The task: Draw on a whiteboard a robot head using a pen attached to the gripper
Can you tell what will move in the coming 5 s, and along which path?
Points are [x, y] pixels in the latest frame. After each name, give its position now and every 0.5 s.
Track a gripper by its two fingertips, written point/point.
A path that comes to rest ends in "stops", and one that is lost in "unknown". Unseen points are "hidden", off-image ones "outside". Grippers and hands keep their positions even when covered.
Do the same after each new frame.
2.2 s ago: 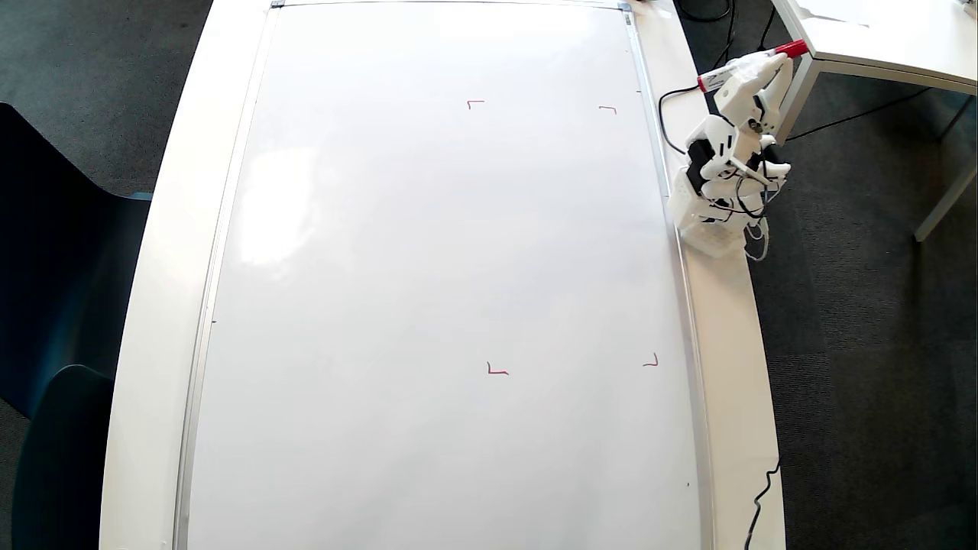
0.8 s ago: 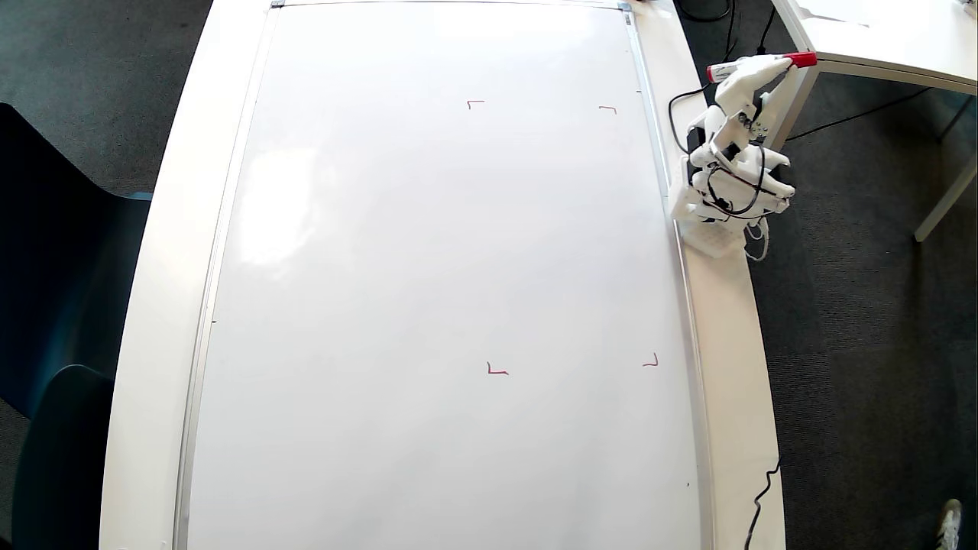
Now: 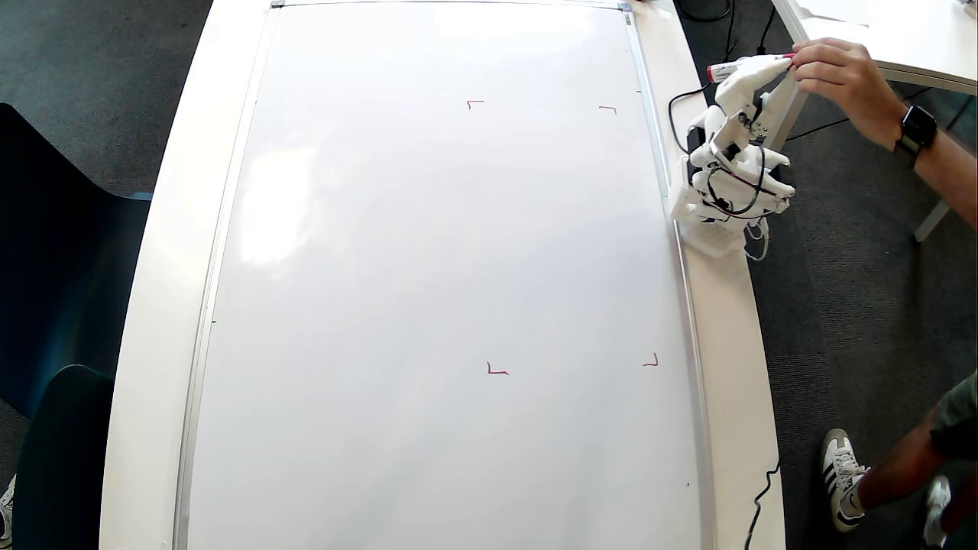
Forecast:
red whiteboard marker: [758, 66] [758, 66] [758, 66] [758, 66] [757, 66] [741, 36] [653, 49] [564, 138] [540, 239] [526, 267] [521, 277]
gripper: [796, 69]/[796, 69] [796, 69]/[796, 69] [796, 69]/[796, 69] [796, 69]/[796, 69] [796, 70]/[796, 69] [794, 29]/[794, 29] [635, 2]/[635, 2] [528, 195]/[528, 195] [529, 276]/[529, 275] [513, 307]/[513, 307] [511, 316]/[511, 316]

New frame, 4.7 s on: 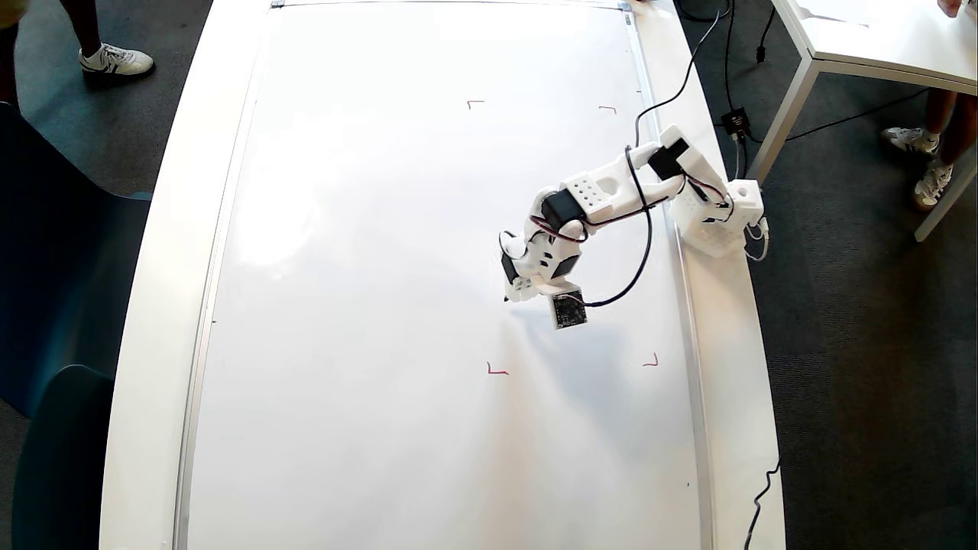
red whiteboard marker: [523, 272] [520, 280] [553, 269] [594, 254] [603, 235] [600, 193] [597, 151] [593, 124] [545, 113] [507, 124] [505, 173]
gripper: [513, 309]/[513, 309] [514, 317]/[514, 317] [555, 305]/[555, 305] [604, 292]/[604, 292] [609, 274]/[609, 273] [602, 230]/[602, 229] [600, 187]/[600, 186] [592, 155]/[592, 155] [543, 149]/[543, 149] [507, 160]/[507, 160] [496, 210]/[496, 210]

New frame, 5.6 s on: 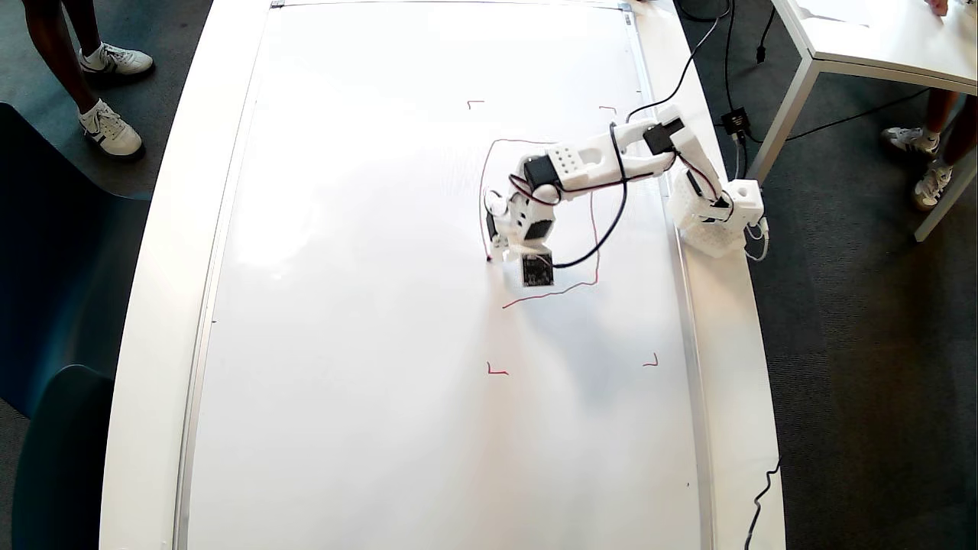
red whiteboard marker: [503, 231] [507, 269] [513, 256] [520, 244] [536, 240] [524, 249] [520, 251] [518, 236] [519, 219] [529, 228] [539, 236]
gripper: [506, 273]/[506, 273] [510, 312]/[510, 312] [518, 325]/[518, 325] [512, 276]/[512, 276] [544, 274]/[544, 274] [524, 281]/[523, 281] [518, 288]/[518, 287] [516, 269]/[516, 269] [522, 247]/[522, 247] [543, 246]/[543, 246] [556, 269]/[556, 269]

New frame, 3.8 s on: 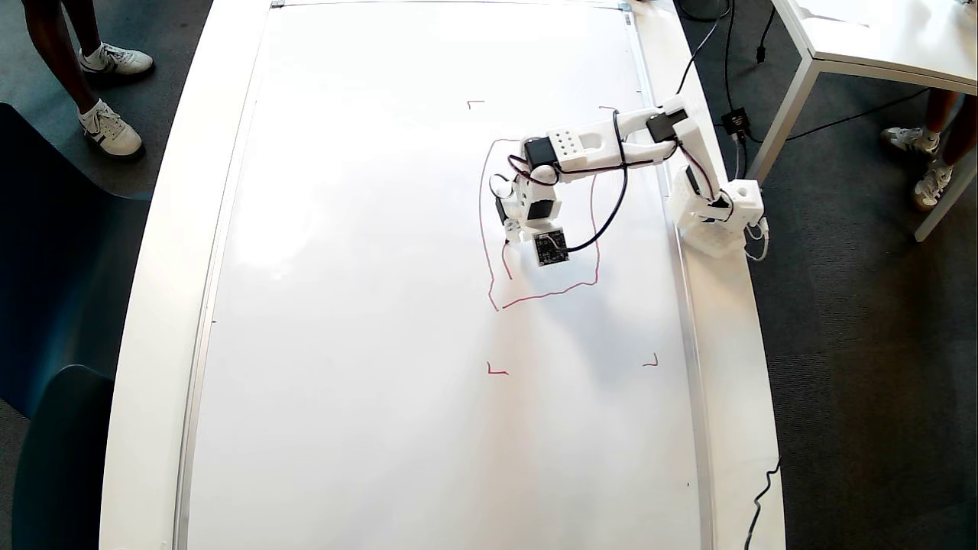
red whiteboard marker: [515, 215] [525, 224] [535, 233] [541, 241] [532, 247] [532, 219] [538, 168] [530, 171] [523, 174] [521, 165] [520, 154]
gripper: [518, 249]/[518, 248] [537, 245]/[537, 244] [551, 257]/[551, 257] [552, 278]/[552, 278] [530, 287]/[529, 287] [515, 247]/[515, 246] [538, 204]/[538, 204] [539, 207]/[539, 207] [527, 209]/[527, 208] [512, 206]/[512, 206] [518, 181]/[518, 181]

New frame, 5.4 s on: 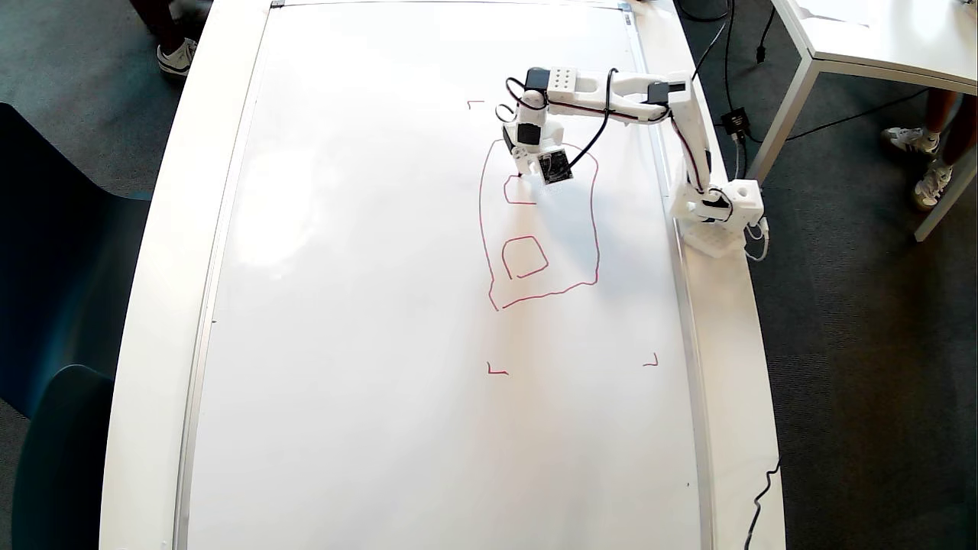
red whiteboard marker: [520, 145] [528, 160] [531, 171] [549, 172] [559, 177] [557, 187] [554, 198] [555, 200] [559, 197] [563, 195] [556, 178]
gripper: [528, 179]/[527, 179] [543, 191]/[543, 191] [544, 213]/[544, 212] [554, 198]/[554, 198] [569, 221]/[569, 221] [573, 229]/[573, 229] [562, 234]/[561, 234] [548, 219]/[548, 218] [570, 215]/[570, 215] [577, 224]/[577, 224] [577, 227]/[577, 227]

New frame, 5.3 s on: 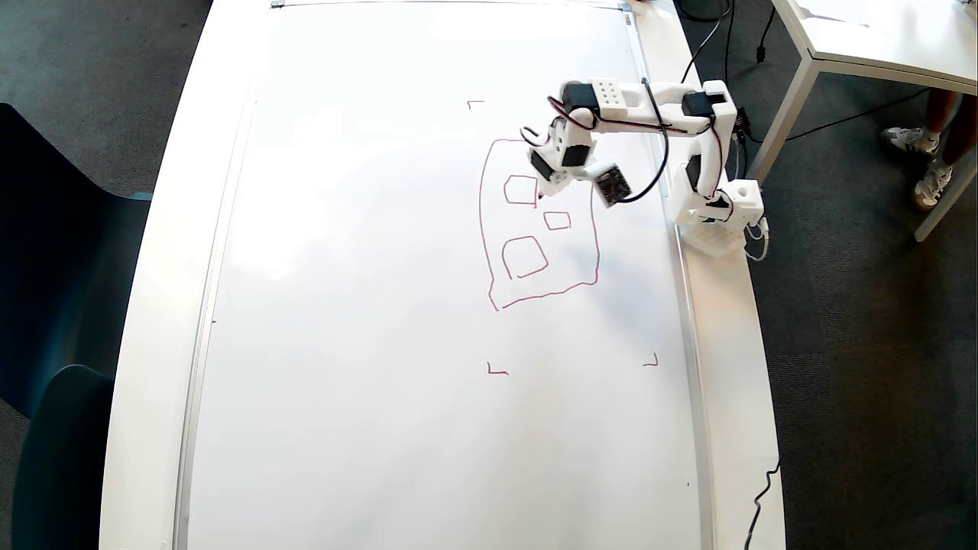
red whiteboard marker: [550, 167] [509, 170] [490, 185] [488, 194] [483, 199] [477, 204] [471, 208] [464, 212] stops
gripper: [551, 203]/[550, 203] [501, 207]/[501, 207] [487, 217]/[486, 217] [487, 228]/[487, 228] [467, 228]/[467, 228] [459, 228]/[459, 228] [462, 244]/[462, 244] [442, 244]/[442, 244] [455, 246]/[455, 246] [451, 251]/[451, 250] [448, 236]/[448, 236]

